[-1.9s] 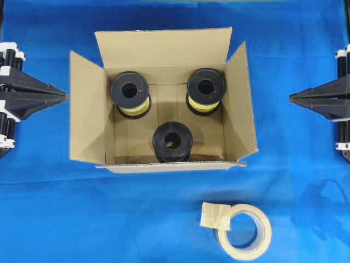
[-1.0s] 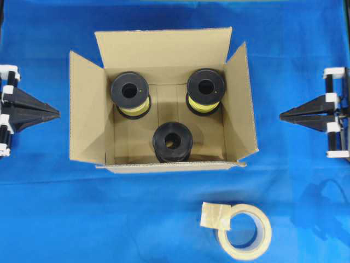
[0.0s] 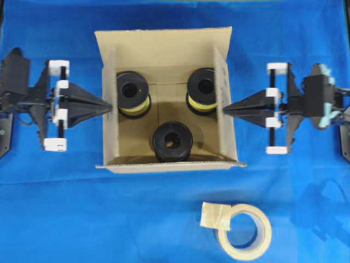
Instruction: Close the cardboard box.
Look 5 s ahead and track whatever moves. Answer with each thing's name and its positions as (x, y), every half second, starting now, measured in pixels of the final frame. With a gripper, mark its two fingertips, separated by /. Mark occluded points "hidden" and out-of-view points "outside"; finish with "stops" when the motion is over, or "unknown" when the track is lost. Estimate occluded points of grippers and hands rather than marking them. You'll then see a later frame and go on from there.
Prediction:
robot's left gripper: (110, 107)/(110, 109) (145, 102)/(145, 104) (158, 108)/(158, 110) (183, 77)/(183, 79) (192, 64)/(193, 66) (193, 65)/(193, 67) (192, 66)/(192, 68) (190, 67)/(191, 69) (190, 67)/(191, 69) (191, 71)/(192, 73) (191, 72)/(192, 74)
robot's right gripper: (226, 113)/(226, 109) (195, 112)/(195, 107) (194, 114)/(194, 110) (194, 113)/(194, 109) (194, 113)/(194, 109) (196, 112)/(196, 108) (232, 138)/(231, 132) (255, 205)/(253, 200) (241, 191)/(239, 186) (227, 137)/(227, 132) (223, 137)/(223, 133)

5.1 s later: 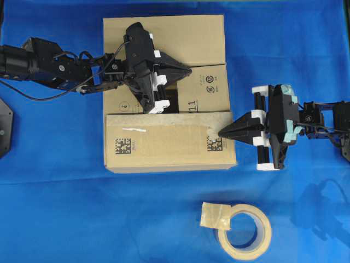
cardboard box: (167, 94) (167, 93) (167, 93) (167, 93) (168, 104) (168, 117) stops
robot's left gripper: (191, 72)/(192, 74) (199, 53)/(200, 55) outside (173, 2)/(174, 4) (175, 26)/(176, 28) (174, 88)/(174, 90) (164, 109)/(164, 111) (163, 109)/(164, 111) (165, 107)/(166, 109) (146, 116)/(146, 118) (128, 115)/(128, 118)
robot's right gripper: (223, 137)/(223, 133) (223, 137)/(223, 133) (223, 137)/(222, 133) (222, 135)/(222, 131) (222, 135)/(222, 131) (221, 134)/(221, 130) (220, 125)/(220, 121) (220, 109)/(220, 105) (218, 111)/(218, 107) stops

